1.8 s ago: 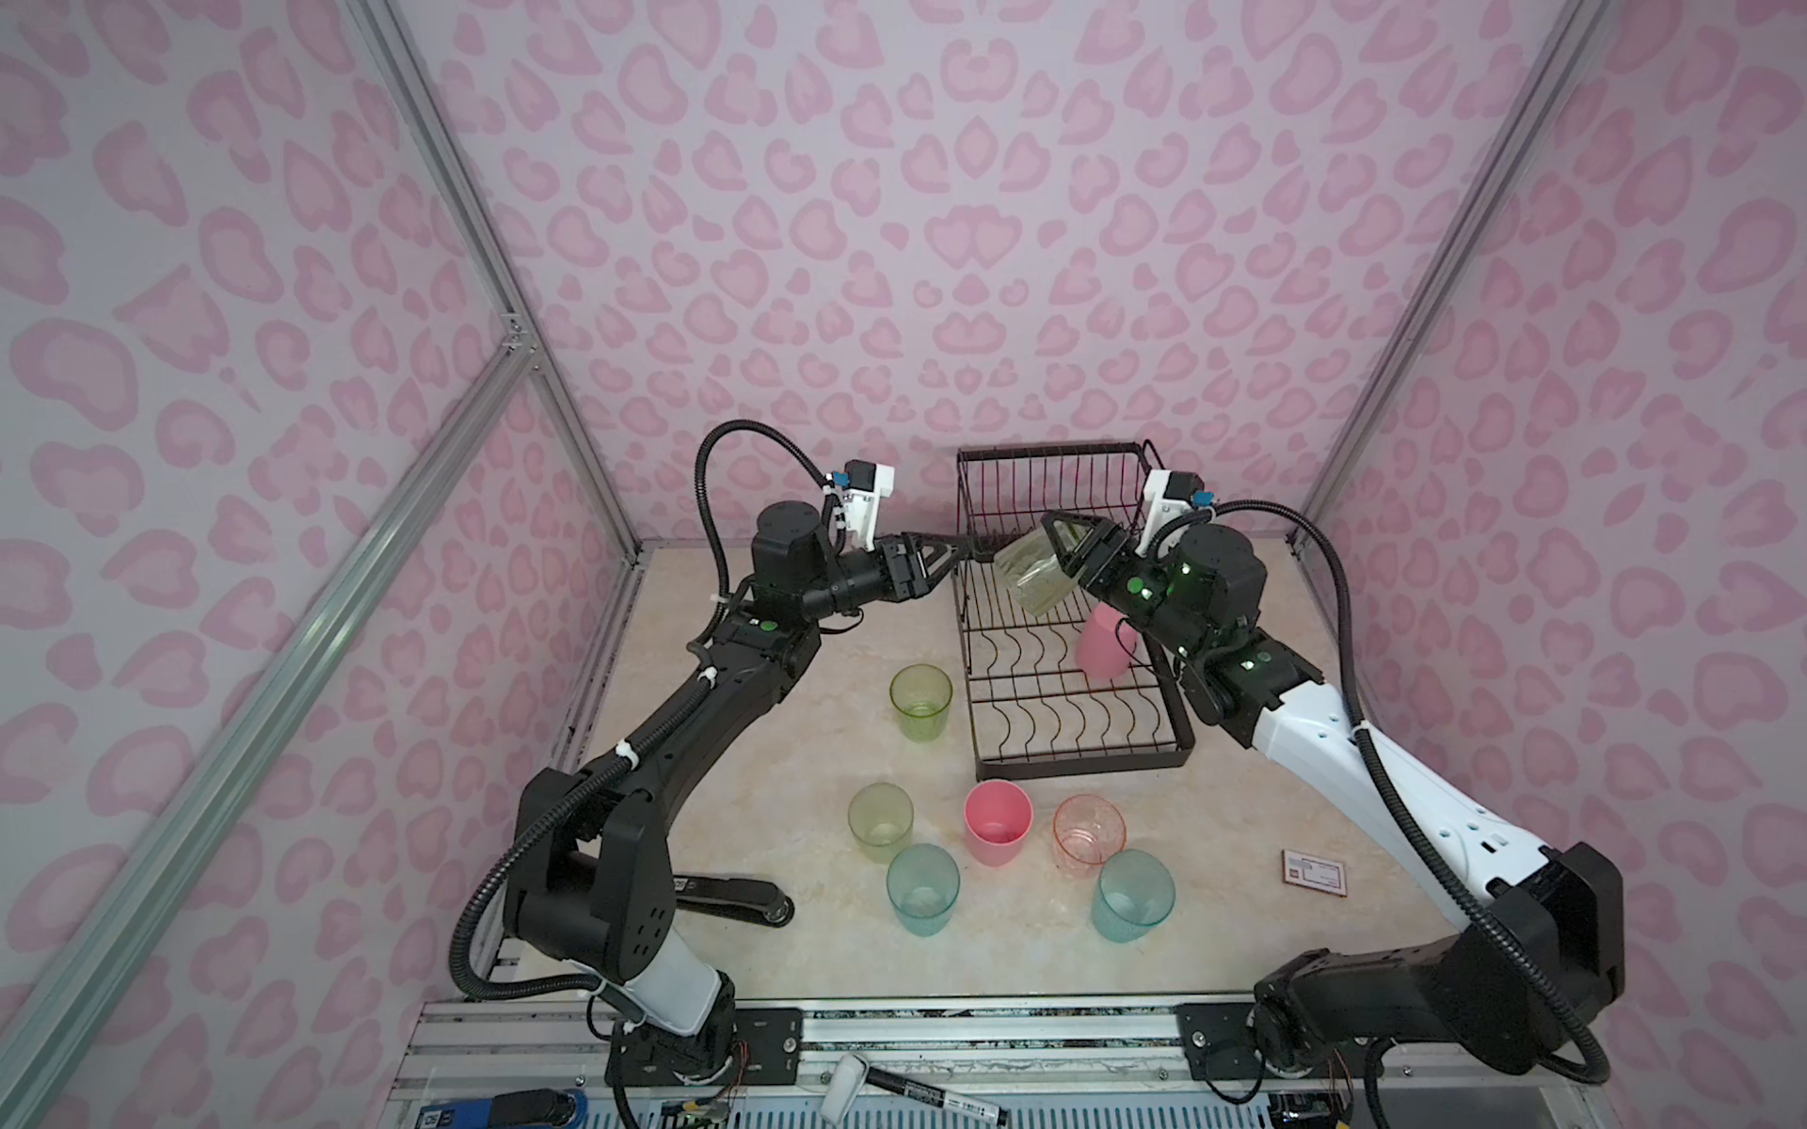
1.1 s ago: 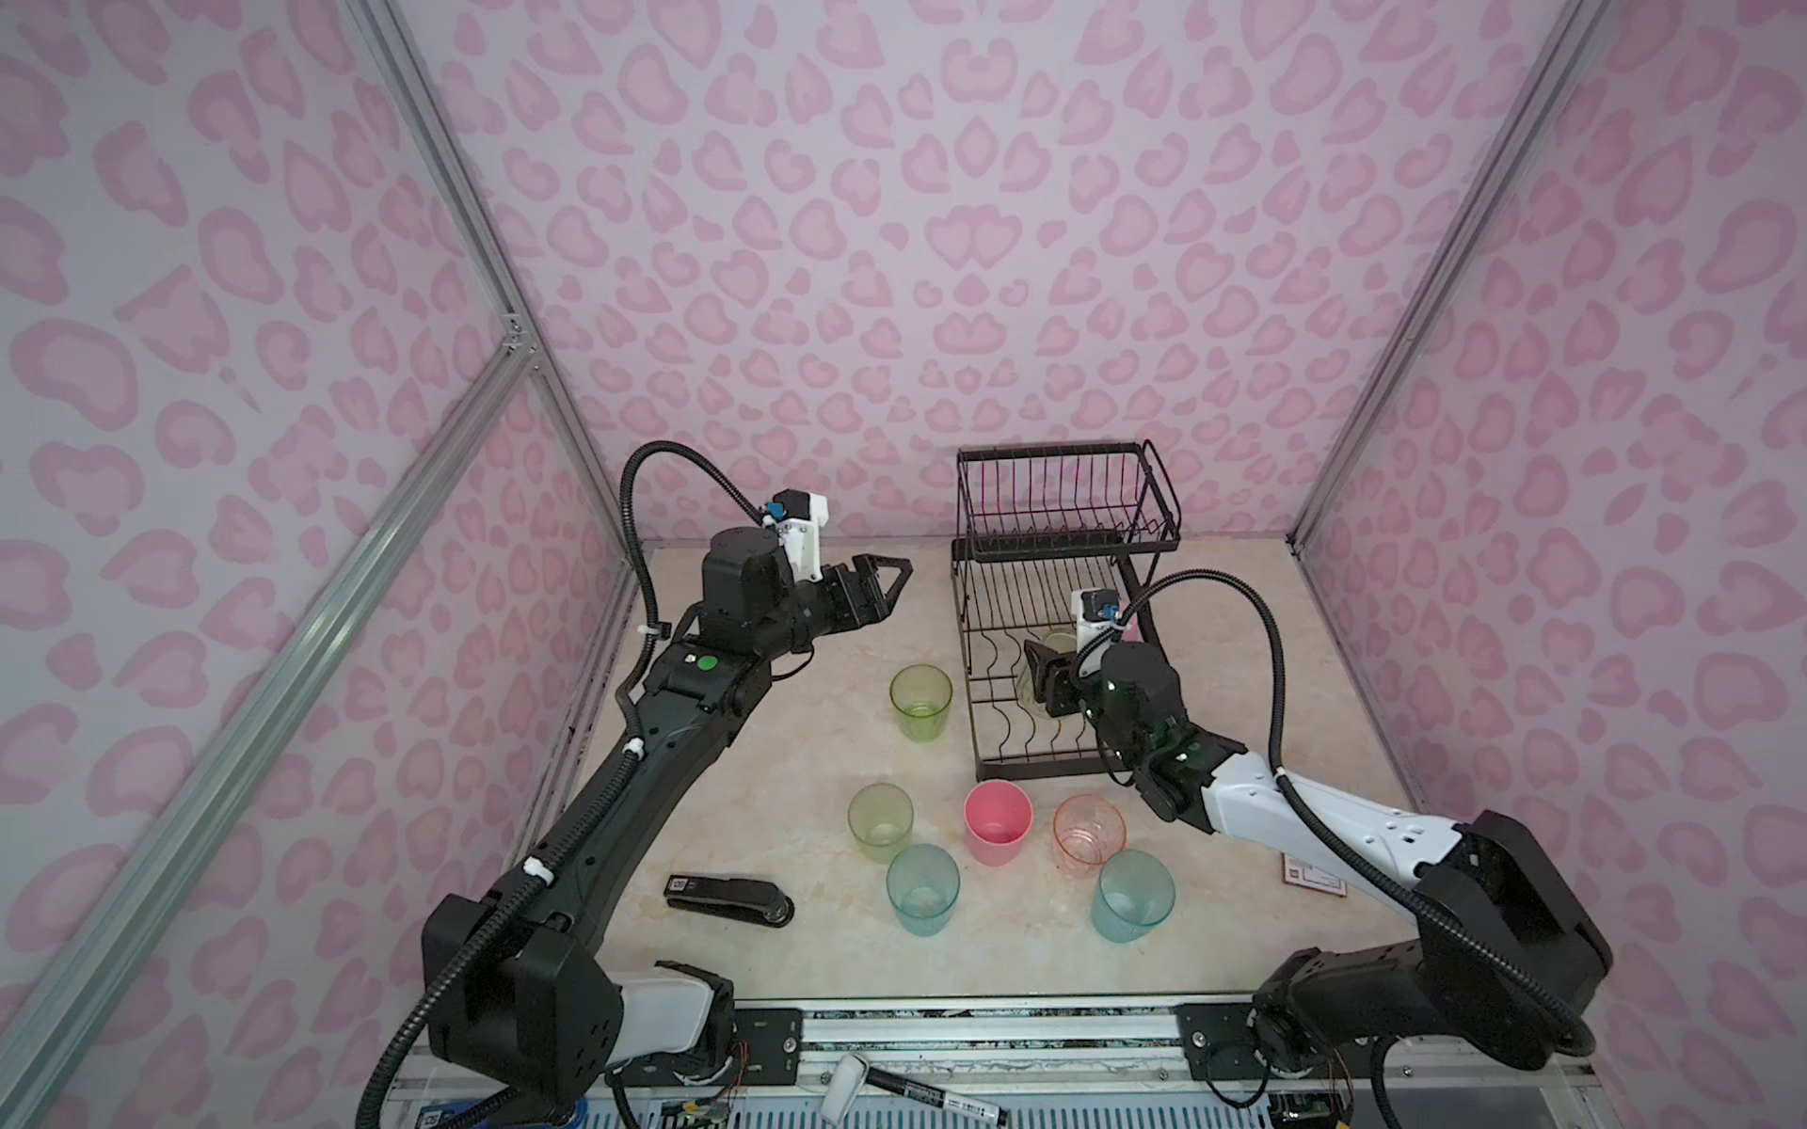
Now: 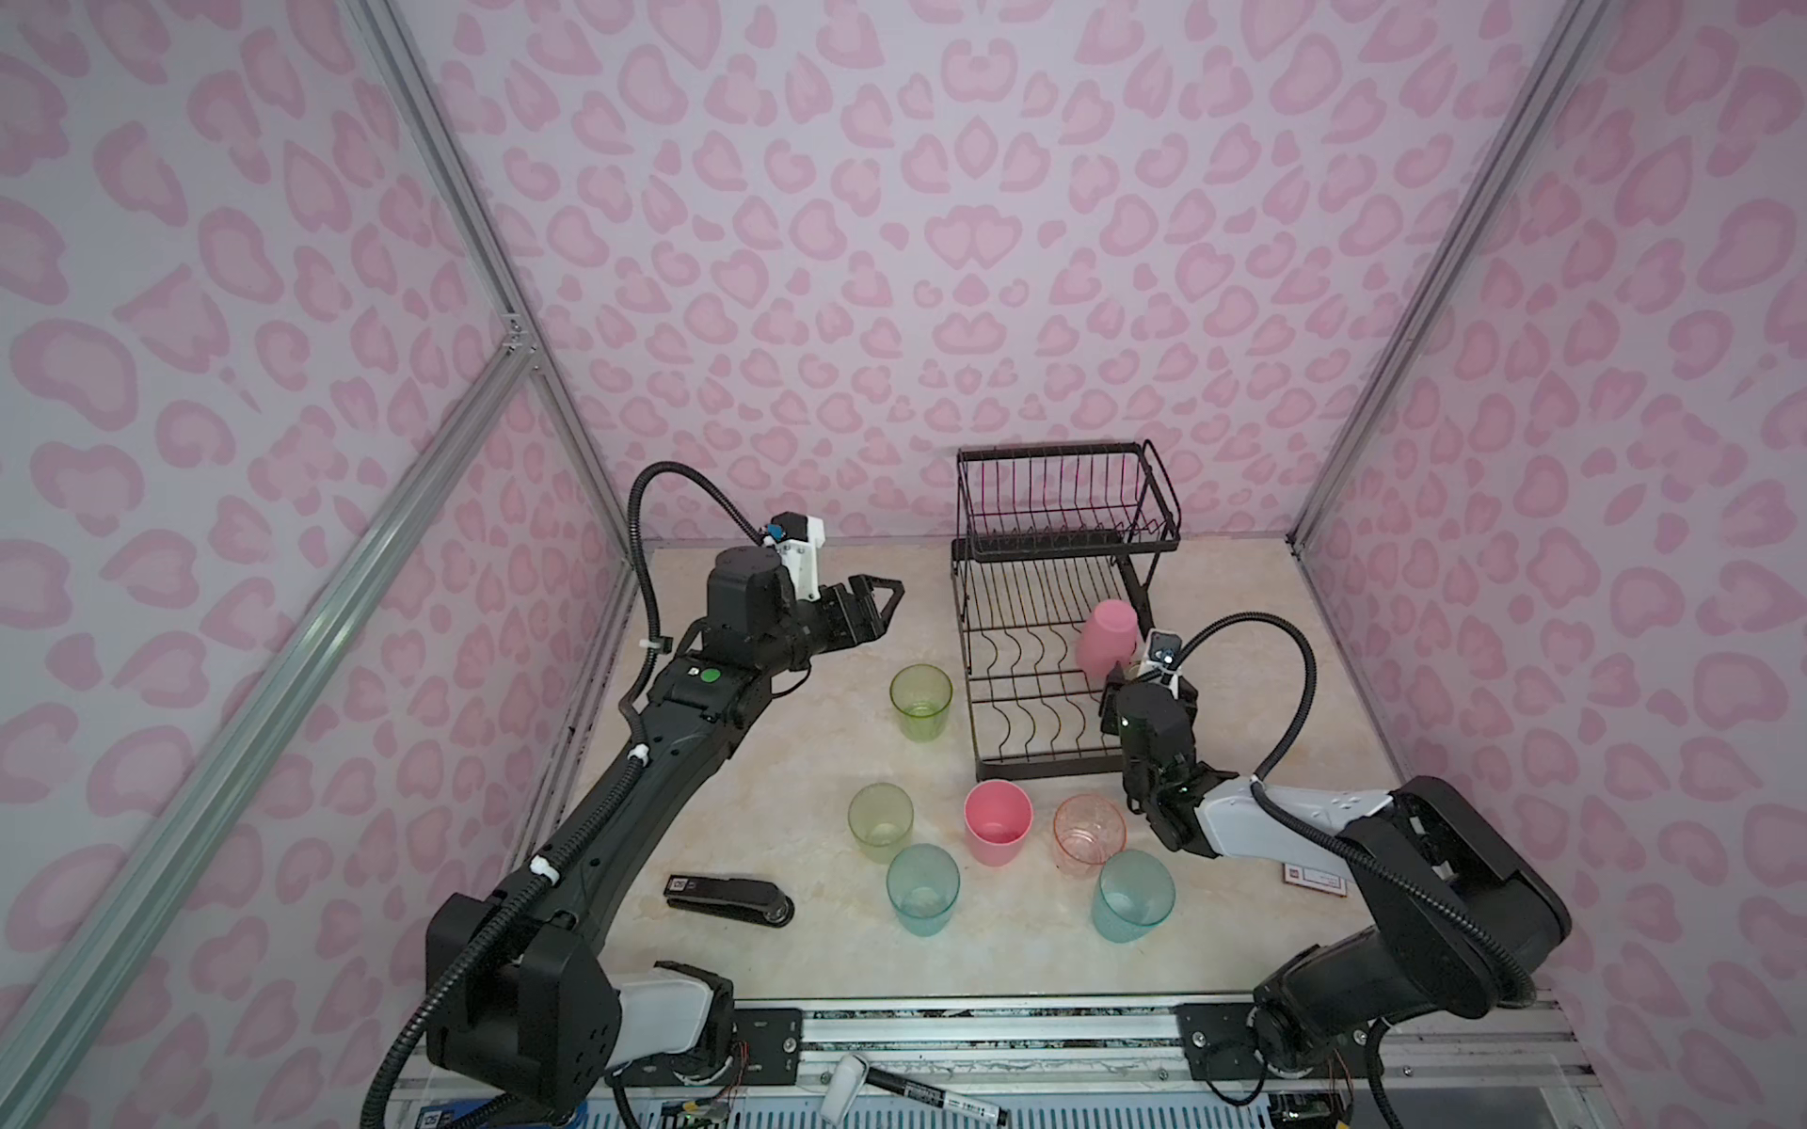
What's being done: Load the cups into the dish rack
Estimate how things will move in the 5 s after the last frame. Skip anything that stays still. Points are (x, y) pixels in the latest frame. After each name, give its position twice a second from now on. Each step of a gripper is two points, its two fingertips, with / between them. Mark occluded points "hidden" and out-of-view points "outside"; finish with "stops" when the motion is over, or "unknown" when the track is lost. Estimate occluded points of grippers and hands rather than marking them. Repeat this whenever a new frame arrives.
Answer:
translucent green cup: (920, 700) (920, 700) (920, 700) (920, 700) (920, 700) (920, 700) (925, 700) (906, 662) (923, 638) (940, 601) (953, 566)
robot's left gripper: (856, 599)/(900, 588) (854, 604)/(899, 592) (838, 622)/(890, 606) (824, 671)/(880, 652) (850, 690)/(899, 683) (868, 691)/(902, 690) (893, 690)/(897, 691) (873, 662)/(877, 661) (888, 648)/(891, 646) (916, 613)/(917, 611) (925, 578)/(926, 576)
robot's right gripper: (1121, 667)/(1168, 675) (1128, 672)/(1173, 684) (1113, 668)/(1179, 685) (1113, 662)/(1182, 679) (1113, 675)/(1174, 689) (1079, 684)/(1137, 687) (1047, 669)/(1105, 664) (1027, 658)/(1085, 652) (1005, 647)/(1058, 653) (997, 596)/(1028, 629) (1005, 535)/(1016, 576)

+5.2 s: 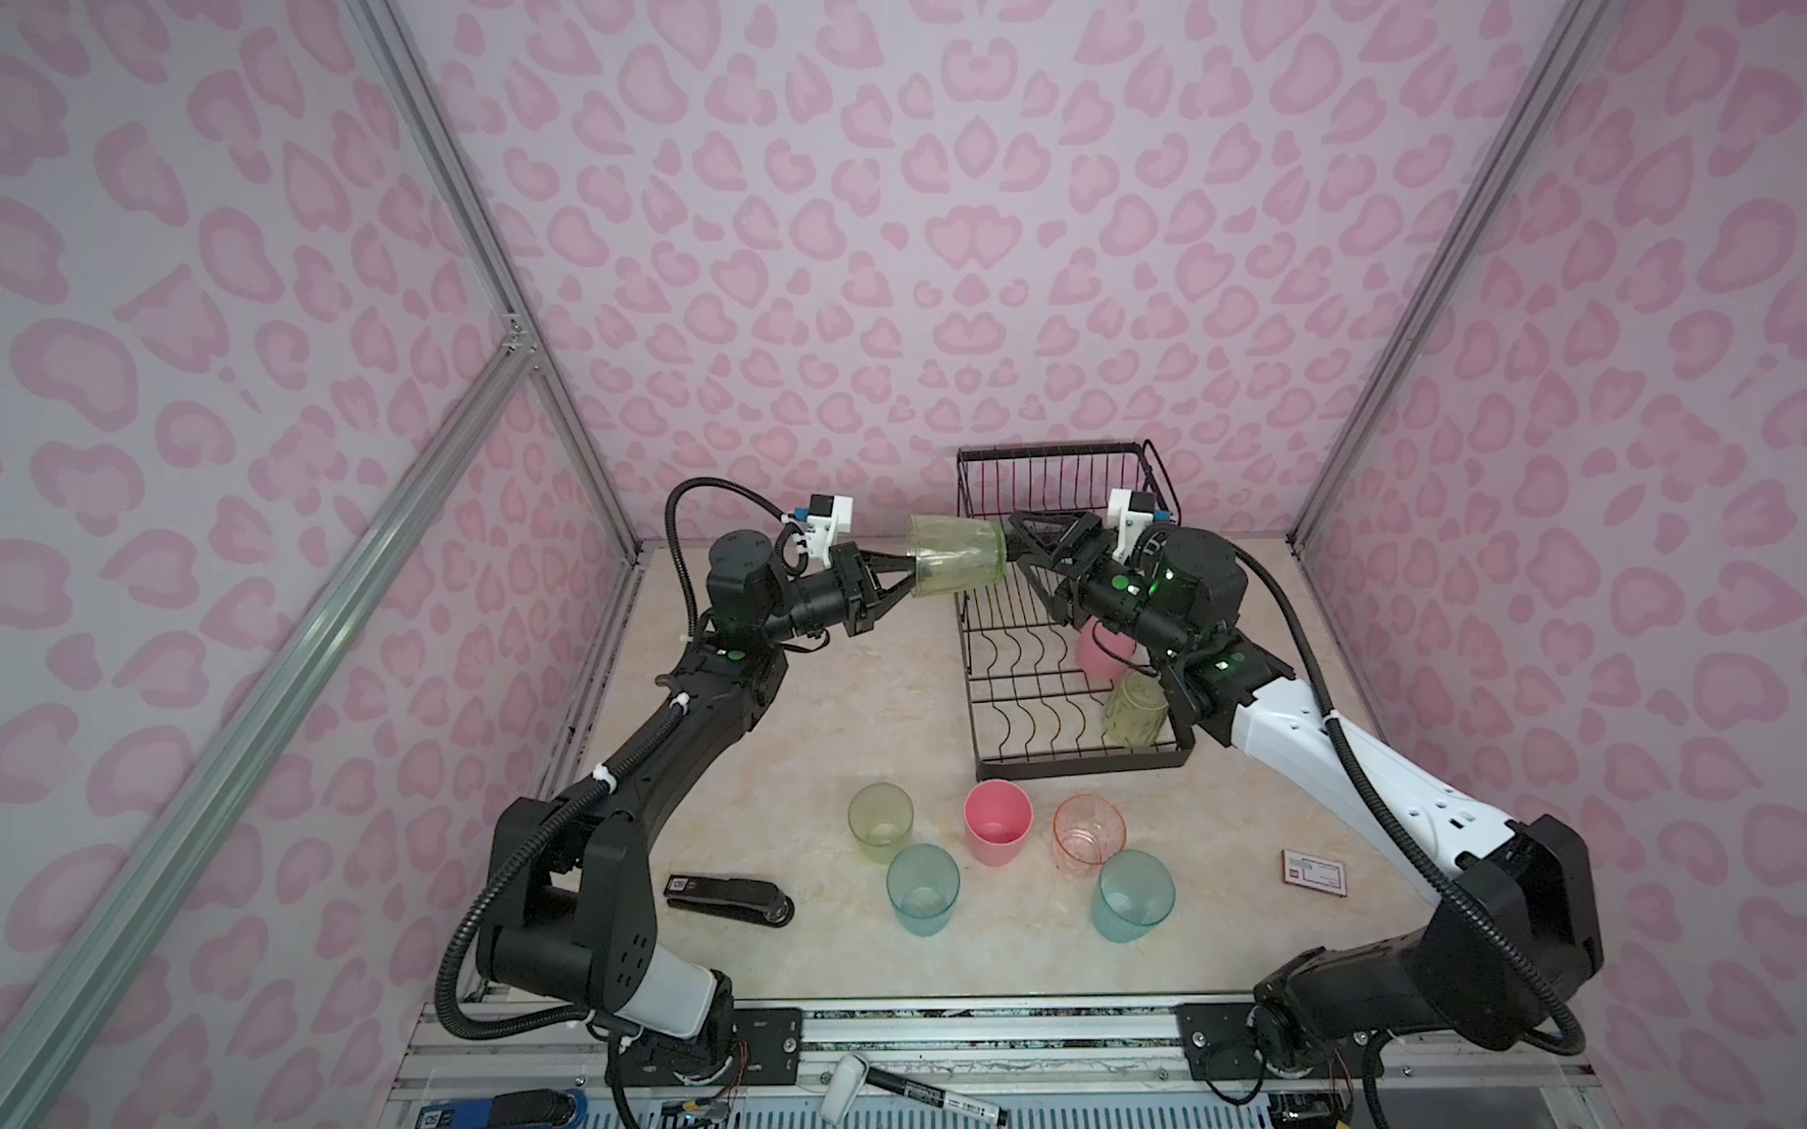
translucent green cup: (957, 553) (961, 545) (972, 546) (973, 552) (964, 560) (990, 585) (1027, 627) (1056, 675) (1067, 707) (1070, 723) (1069, 724)
robot's left gripper: (928, 568)/(929, 566) (936, 559)/(936, 558) (953, 564)/(953, 562) (958, 565)/(958, 562) (959, 572)/(960, 560) (938, 578)/(943, 555) (898, 587)/(919, 562) (836, 615)/(885, 594) (809, 630)/(865, 614) stops
robot's right gripper: (1012, 516)/(1018, 558) (993, 507)/(1000, 543) (975, 524)/(987, 550) (976, 529)/(986, 548) (976, 539)/(989, 554) (996, 555)/(1019, 565) (1033, 604)/(1071, 606) (1043, 660)/(1089, 652) (1042, 691)/(1088, 677) (1045, 713)/(1089, 697) (1042, 716)/(1089, 701)

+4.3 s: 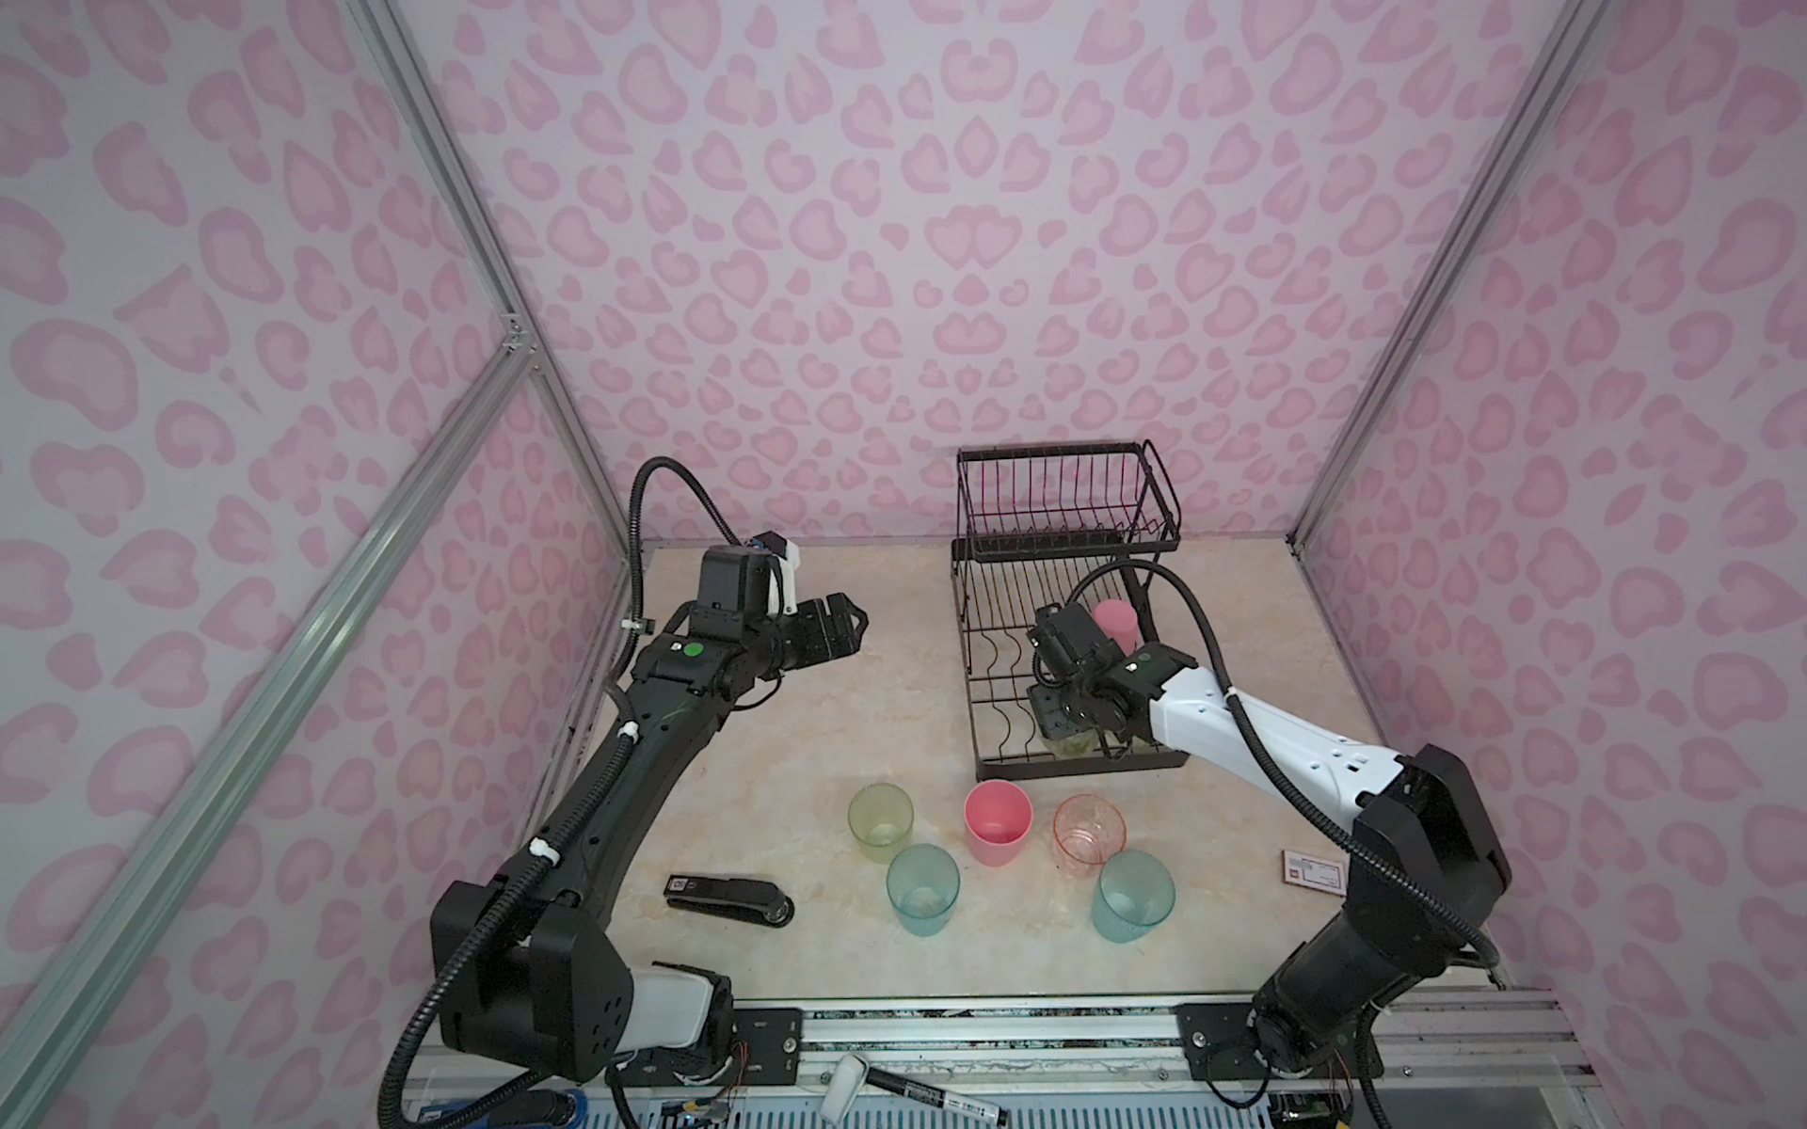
robot's left gripper: (808, 634)/(865, 618) (810, 638)/(866, 622) (812, 640)/(868, 624) (811, 641)/(868, 625) (805, 658)/(861, 642) (891, 681)/(942, 695) (1015, 742)/(1045, 781) (1056, 771)/(1076, 806) (1057, 780)/(1075, 810) (1063, 794)/(1075, 813) (1068, 803)/(1074, 812)
robot's right gripper: (1045, 709)/(1089, 693) (1044, 715)/(1087, 701) (1039, 719)/(1091, 702) (1037, 705)/(1098, 687) (1057, 680)/(1118, 666) (1127, 667)/(1179, 674) (1178, 678)/(1218, 698) stops

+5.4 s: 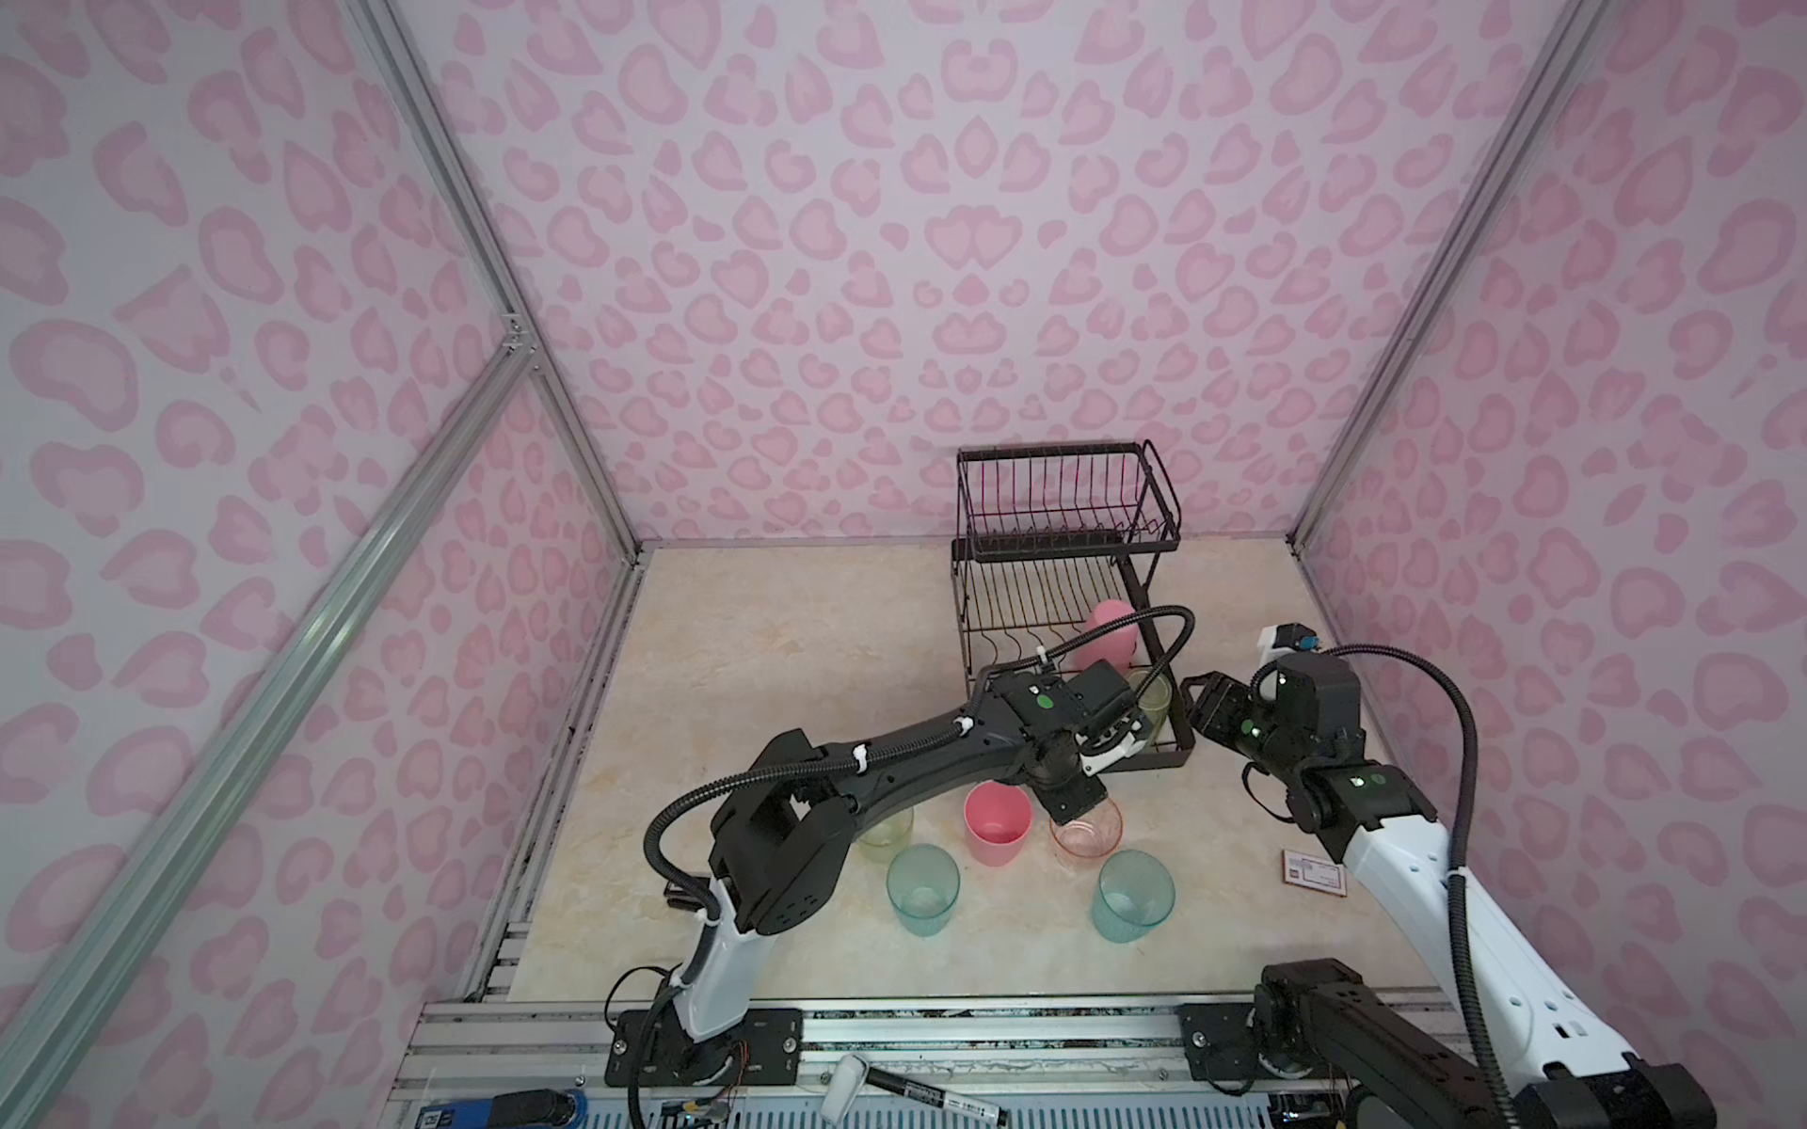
translucent pink cup: (1084, 830) (1080, 796) (1061, 737) (1013, 663) (978, 600) (967, 575) stops
robot's left gripper: (1071, 795)/(1073, 798) (1066, 767)/(1068, 770) (1045, 712)/(1048, 715) (976, 643)/(979, 644) (936, 598)/(938, 597) (929, 587)/(929, 585) (922, 580)/(922, 578) stops
robot's right gripper: (1184, 683)/(1221, 702) (1188, 682)/(1226, 701) (1184, 676)/(1222, 694) (1134, 639)/(1180, 654) (1070, 589)/(1105, 607) (1030, 545)/(1048, 561) (988, 533)/(1002, 547) (965, 538)/(975, 551) (954, 547)/(964, 557) (955, 549)/(964, 556) (962, 561)/(977, 563)

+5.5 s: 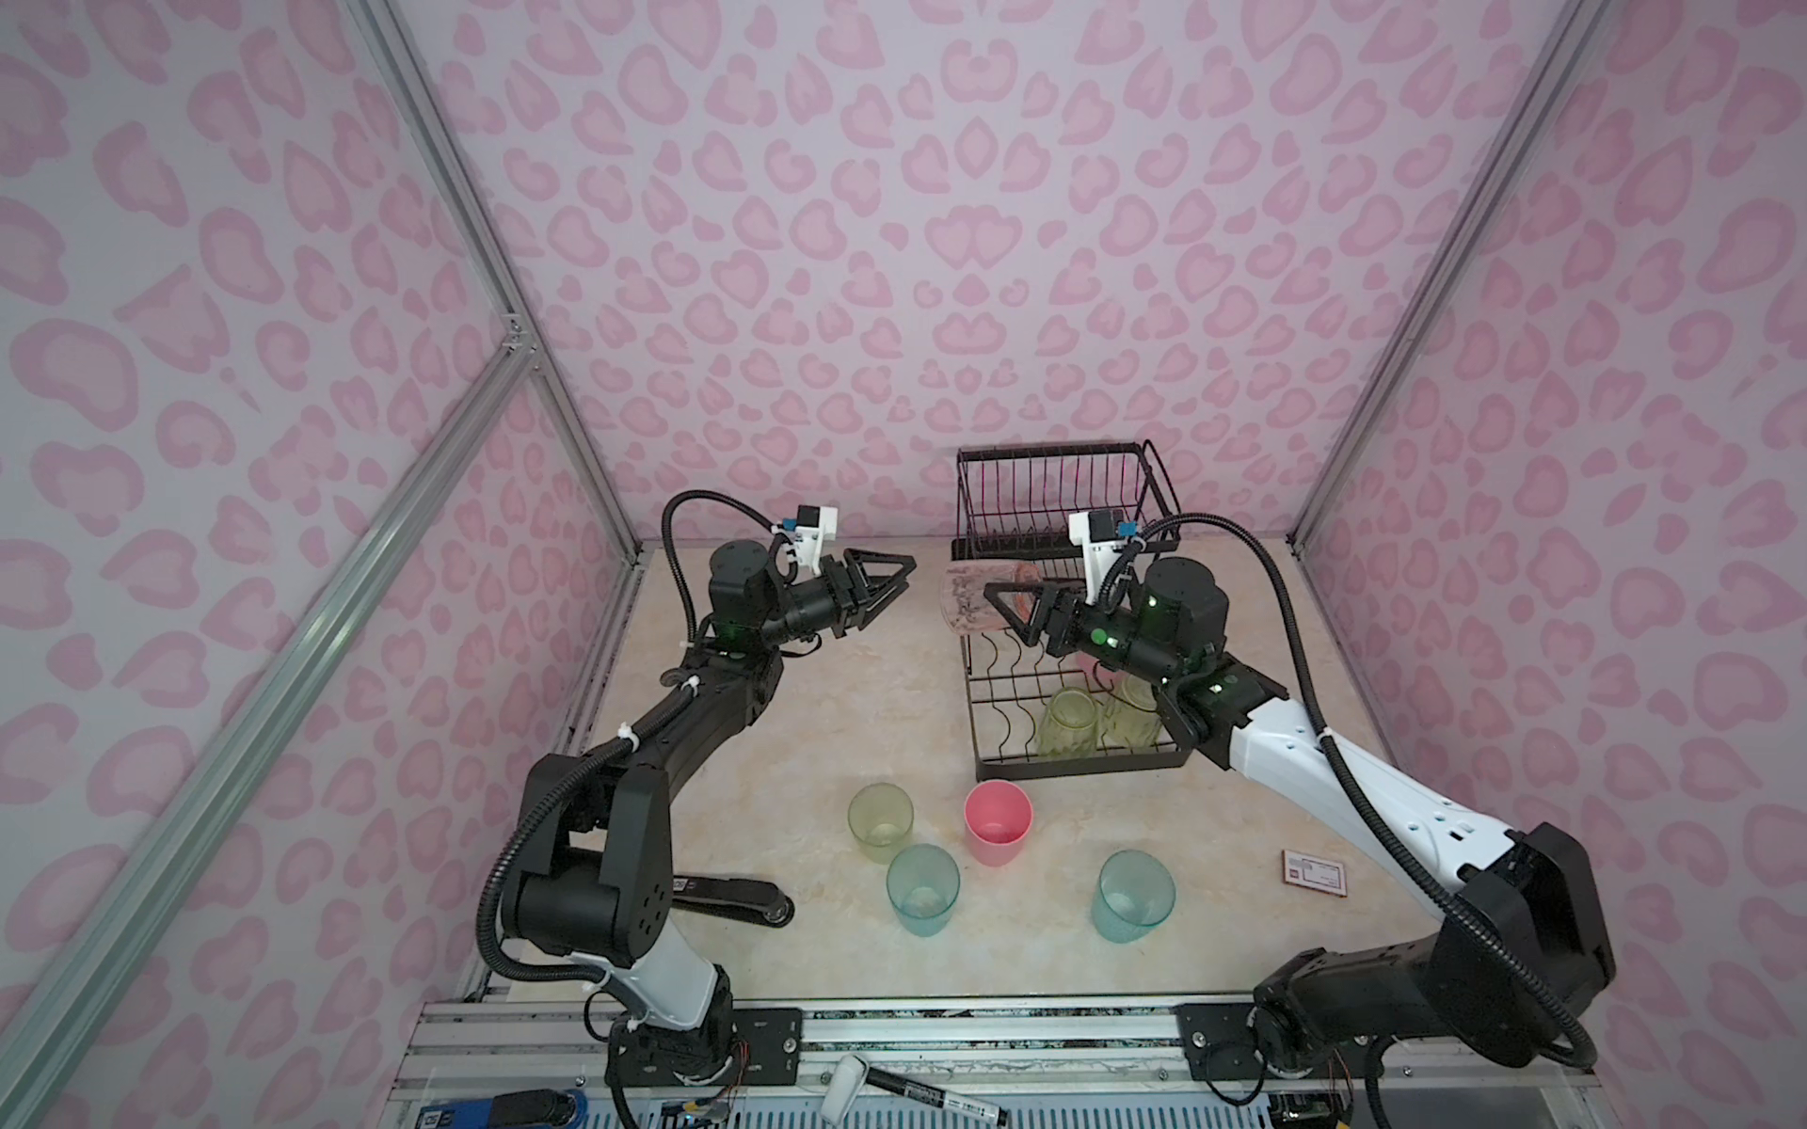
translucent pink cup: (994, 596) (1050, 638) (1052, 643) (1054, 648) stops
robot's left gripper: (907, 582)/(914, 564) (863, 594)/(888, 577) (833, 600)/(871, 590) (831, 610)/(871, 602) (834, 612)/(874, 605) (833, 614)/(874, 607) (829, 614)/(876, 607) (820, 616)/(871, 607) (820, 658)/(874, 652) (906, 723)/(951, 744) (966, 773)/(998, 802)
robot's right gripper: (990, 588)/(1018, 584) (1031, 628)/(1074, 622) (1040, 631)/(1086, 626) (1046, 639)/(1092, 635) (1036, 642)/(1082, 637) (1032, 652)/(1077, 646) (1023, 649)/(1079, 641) (1024, 637)/(1084, 629) (1054, 640)/(1113, 635) (1135, 672)/(1185, 683) (1140, 681)/(1187, 695)

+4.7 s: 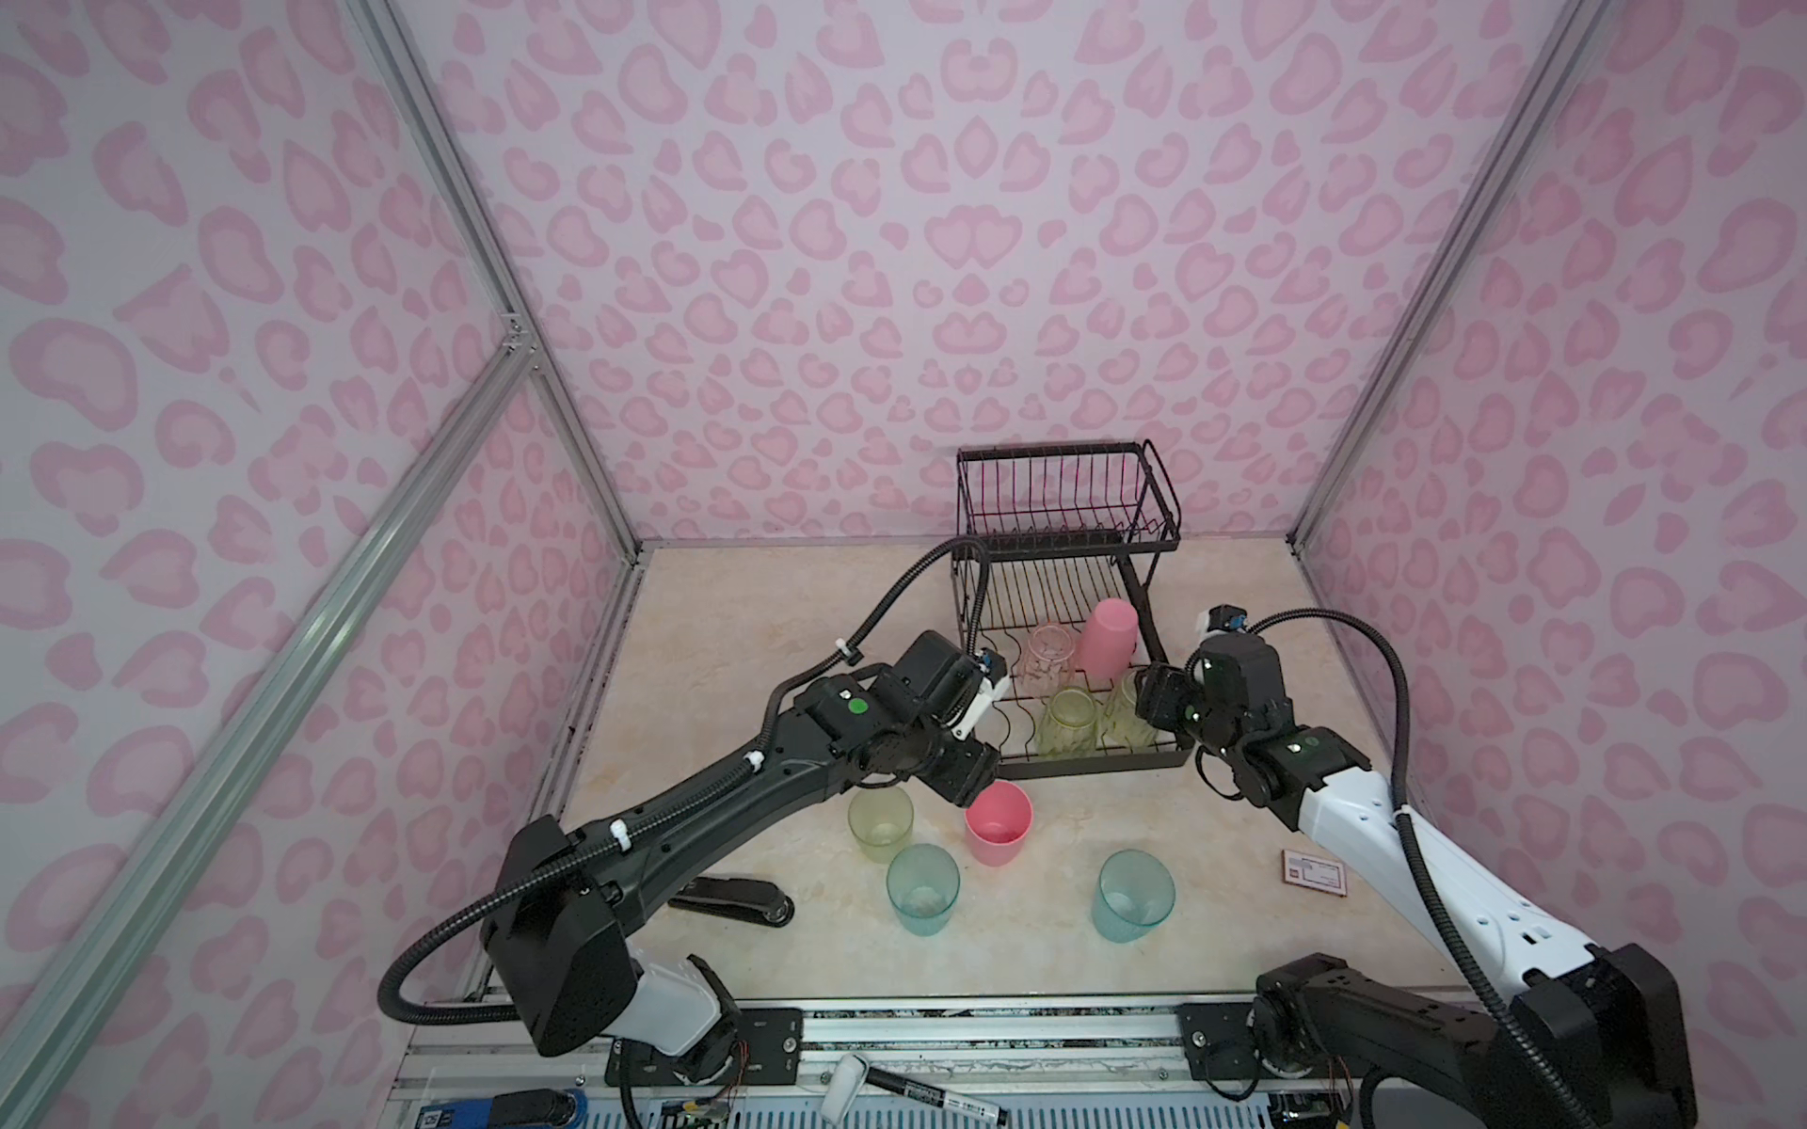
opaque pink cup: (997, 821) (997, 821) (995, 806) (985, 745) (966, 680) (950, 604) (946, 531) (946, 509) (946, 500) stops
robot's left gripper: (953, 748)/(993, 776) (965, 780)/(992, 805) (979, 784)/(981, 786) (965, 730)/(967, 731) (928, 669)/(930, 669) (901, 610)/(902, 609) (907, 534)/(907, 533) (911, 511)/(911, 510) stops
robot's right gripper: (1139, 676)/(1187, 690) (1140, 680)/(1187, 695) (1138, 675)/(1183, 688) (1126, 662)/(1175, 673) (1083, 638)/(1133, 644) (1023, 590)/(1074, 589) (1010, 505)/(1037, 508) (990, 484)/(1009, 484) (961, 481)/(975, 480) (949, 472)/(961, 473) (946, 476)/(957, 477)

